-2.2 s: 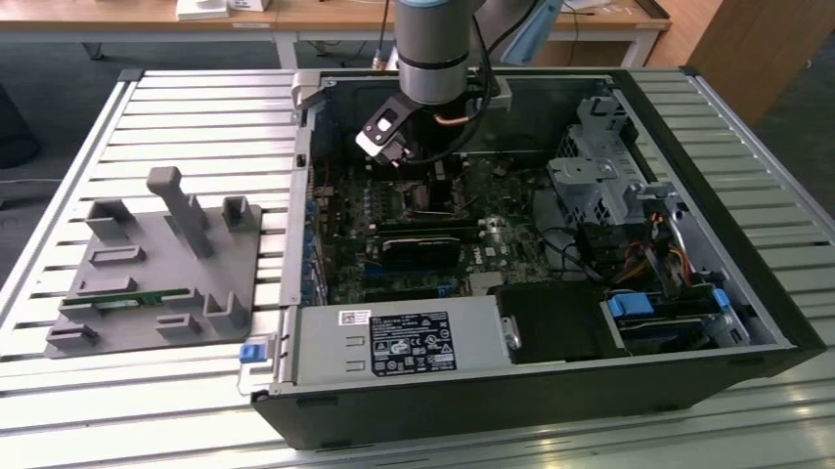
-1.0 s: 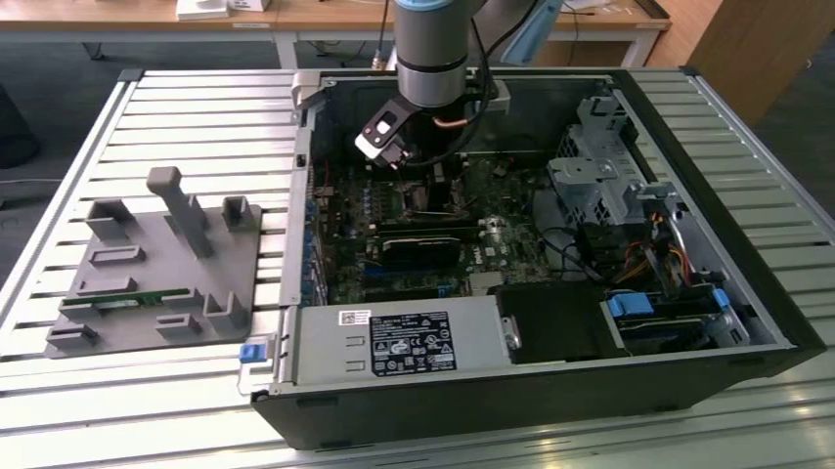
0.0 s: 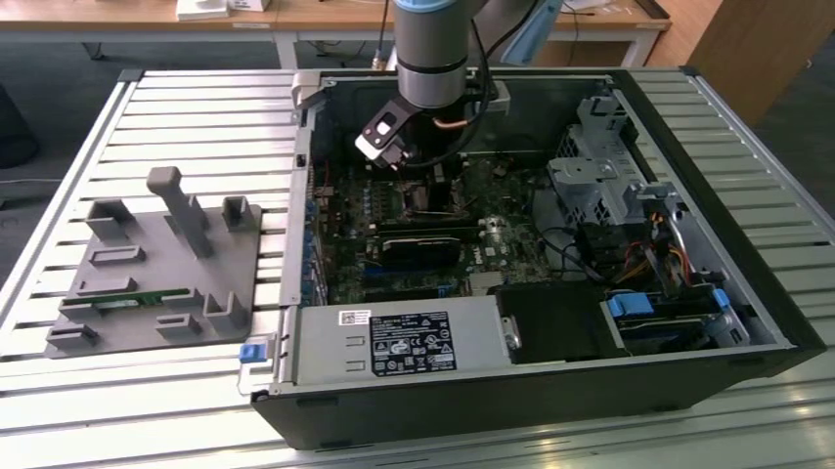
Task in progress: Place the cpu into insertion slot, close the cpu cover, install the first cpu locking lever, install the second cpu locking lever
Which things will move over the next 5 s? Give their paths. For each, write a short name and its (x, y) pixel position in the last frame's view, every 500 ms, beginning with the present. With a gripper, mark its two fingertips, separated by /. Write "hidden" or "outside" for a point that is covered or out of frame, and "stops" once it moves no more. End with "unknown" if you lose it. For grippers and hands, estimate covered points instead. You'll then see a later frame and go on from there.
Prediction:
gripper: (434, 221)/(429, 195) (434, 219)/(429, 194) (435, 213)/(430, 188) (434, 207)/(431, 191) (433, 203)/(432, 197) (433, 199)/(432, 199) stops

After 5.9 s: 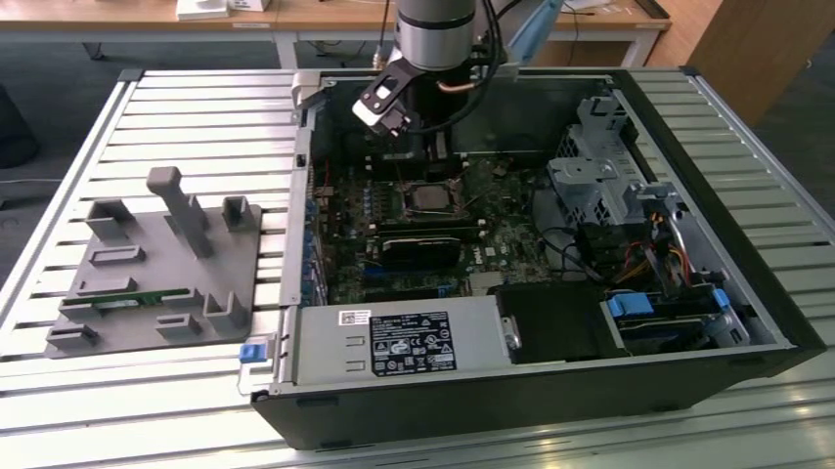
gripper: (433, 188)/(433, 188) (433, 187)/(433, 187) (433, 187)/(433, 187) (433, 183)/(433, 183) (434, 182)/(434, 181) (437, 181)/(437, 181) (440, 181)/(440, 181) (443, 181)/(443, 181) stops

